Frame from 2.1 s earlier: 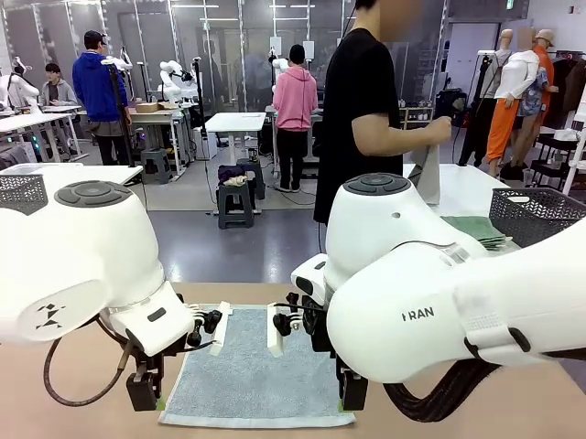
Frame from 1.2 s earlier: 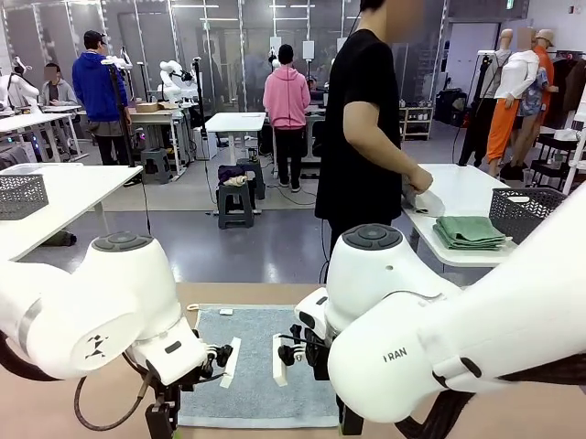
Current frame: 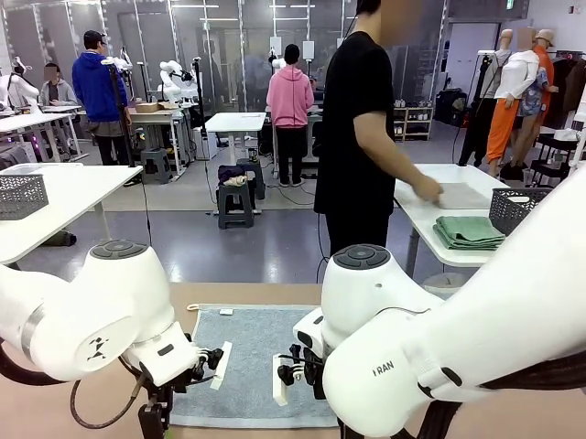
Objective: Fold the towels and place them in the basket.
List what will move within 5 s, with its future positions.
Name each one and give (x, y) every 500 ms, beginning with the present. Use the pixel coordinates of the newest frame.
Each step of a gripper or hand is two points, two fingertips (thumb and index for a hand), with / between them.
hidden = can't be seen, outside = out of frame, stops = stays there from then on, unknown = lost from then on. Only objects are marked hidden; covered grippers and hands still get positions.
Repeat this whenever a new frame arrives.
hand on the left: (441, 191)/(440, 203) (450, 186)/(450, 199) (458, 181)/(459, 195) (466, 180)/(467, 194) (462, 188)/(464, 200) (447, 198)/(450, 206) (438, 202)/(444, 210) (435, 199)/(438, 208) (435, 194)/(431, 204) (435, 196)/(433, 205) (437, 197)/(442, 204)
hand on the right: outside outside outside outside outside outside (418, 169)/(425, 175) (422, 165)/(429, 169) (429, 172)/(437, 177) (433, 187)/(440, 194) outside
robot's left gripper: outside/(182, 396) outside/(181, 398) outside/(179, 405) outside/(179, 403) outside/(178, 408) outside/(178, 406) (166, 437)/(178, 406) outside/(175, 408) (164, 433)/(172, 414) (168, 422)/(169, 421) (169, 422)/(169, 421)
robot's right gripper: (338, 405)/outside (340, 407)/outside (341, 411)/outside (340, 410)/outside (339, 413)/outside (338, 411)/(340, 437) (336, 408)/(338, 435) (336, 407)/(338, 434) (337, 412)/(338, 432) (338, 420)/(338, 421) (338, 420)/(338, 420)

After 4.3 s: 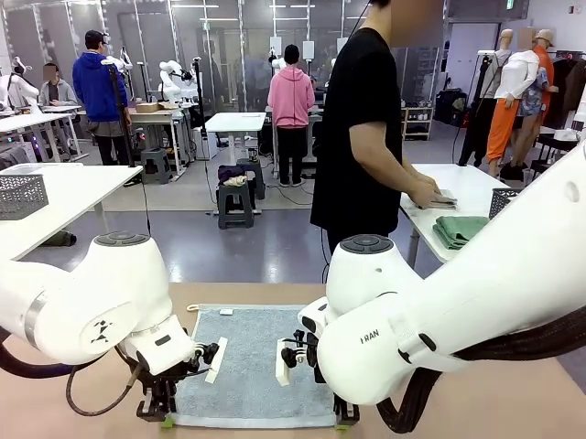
light blue towel: (263, 364) (262, 366) (262, 366) (262, 361) (261, 350) (261, 342) (261, 342) (260, 341) (259, 338) stops
grey towel: (432, 198) (432, 198) (432, 198) (432, 198) (434, 196) (439, 192) hidden hidden hidden (474, 227) (474, 227)
hand on the left: (436, 197)/(429, 207) (433, 196)/(439, 203) (443, 198)/(446, 206) (448, 196)/(449, 204) (450, 188)/(447, 197) (460, 184)/(456, 193) (483, 199)/(483, 210) (496, 209)/(499, 219) outside (410, 244)/(404, 252) (379, 246)/(371, 255)
robot's left gripper: (167, 425)/(170, 419) (169, 422)/(169, 421) (169, 422)/(170, 421) (169, 419)/(170, 417) (165, 376)/(166, 375) (164, 367)/(165, 365) (164, 367)/(165, 365) (168, 351)/(168, 349) (177, 329)/(178, 328) (183, 319)/(183, 318) (192, 308)/(193, 307)
robot's right gripper: (338, 419)/(339, 424) (338, 420)/(338, 420) (338, 420)/(338, 420) (338, 419)/(338, 419) (337, 388)/(338, 388) (337, 370)/(337, 371) (337, 371)/(337, 371) (336, 362)/(336, 362) (333, 339)/(333, 339) (328, 322)/(328, 322) (325, 313)/(325, 313)

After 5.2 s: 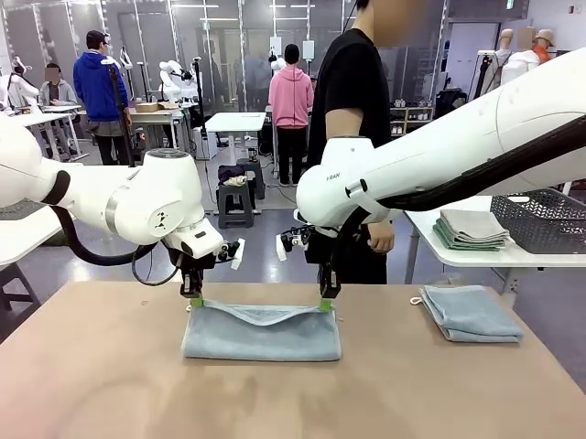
grey towel: (474, 227) (474, 227) (474, 227) (474, 227) (474, 227) (462, 217) (456, 211) (453, 210) (460, 201) hidden hidden
stack of green towels: (470, 233) (470, 233) (470, 233) (470, 233) (470, 233) (460, 227) (454, 221) (449, 219) (456, 208) hidden hidden
black perforated basket: (544, 219) (544, 219) (544, 219) (502, 179) hidden hidden hidden (460, 184) stops
hand on the left: (391, 245)/(383, 253) (379, 258)/(371, 267) (372, 275)/(365, 284) (419, 271)/(414, 280) (478, 237)/(480, 252) (468, 229)/(465, 243) (459, 221)/(454, 234) (456, 214)/(453, 228) (474, 192)/(470, 205) outside outside
robot's left gripper: (197, 305)/(197, 304) (199, 303)/(200, 302) (203, 304)/(204, 303) (207, 302)/(207, 301) (204, 303)/(204, 302) (204, 306)/(205, 298) (199, 298)/(199, 284) (168, 268)/(171, 254) (132, 268)/(136, 254) (108, 277)/(115, 263) (104, 281)/(120, 259)
robot's right gripper: (324, 308)/(324, 309) (323, 306)/(323, 306) (319, 312)/(319, 312) (323, 311)/(323, 311) (326, 303)/(326, 303) (324, 300)/(325, 303) (325, 283)/(326, 296) (329, 276)/(323, 291) (327, 292)/(310, 305) (330, 289)/(314, 302) (338, 291)/(309, 301)

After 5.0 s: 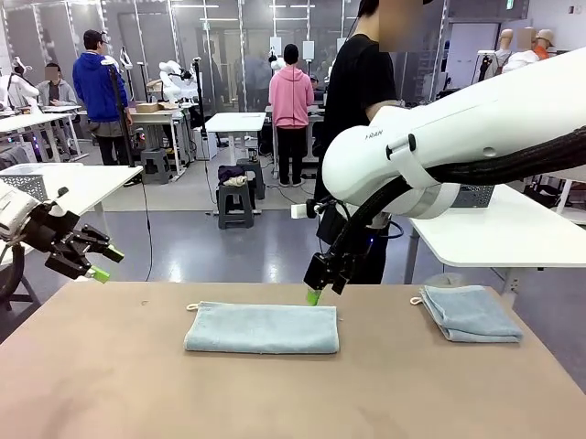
hand on the left: outside outside outside outside outside outside outside outside outside (319, 241)/(312, 253) (285, 241)/(283, 251)
robot's right gripper: (338, 291)/(309, 301) (341, 313)/(302, 310) (338, 317)/(298, 311) (343, 322)/(303, 317) (345, 329)/(305, 324) (347, 325)/(309, 319) (349, 327)/(312, 320) (347, 327)/(310, 322) (343, 331)/(313, 327) (340, 331)/(316, 328) (332, 331)/(321, 329)

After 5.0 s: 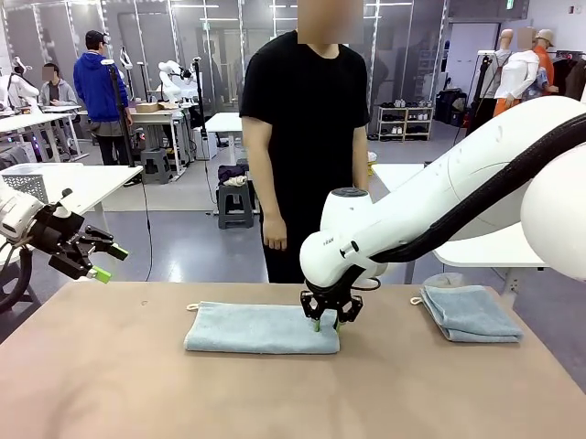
light blue towel: (263, 328) (263, 328) (271, 328) (300, 331) (320, 331) (320, 330) (309, 327) (291, 327) (279, 329) stops
hand on the left: (285, 241)/(283, 251) (254, 237)/(251, 248) (276, 238)/(274, 248) (290, 239)/(287, 250) (294, 241)/(292, 252) (294, 241)/(292, 252) (294, 241)/(292, 252) outside outside outside outside
robot's right gripper: (332, 331)/(321, 329) (325, 330)/(319, 329) (324, 328)/(322, 328) (364, 330)/(362, 330) (380, 327)/(378, 327) (378, 317)/(376, 317) (350, 294)/(347, 294) (296, 299)/(294, 299) (267, 307)/(265, 307) (268, 314)/(262, 313) (265, 309)/(241, 302)

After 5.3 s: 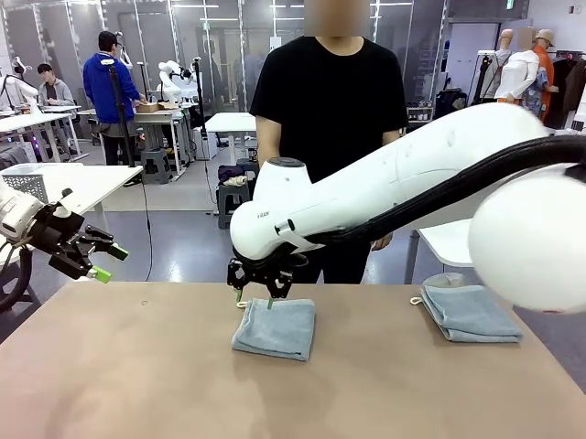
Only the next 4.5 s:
robot's right gripper: (269, 305)/(237, 296) (315, 314)/(278, 304) (335, 322)/(299, 309) (333, 322)/(298, 308) (333, 321)/(298, 308) (333, 321)/(298, 308) (332, 323)/(297, 310) (326, 323)/(293, 312) (317, 326)/(284, 316) (315, 328)/(288, 320)

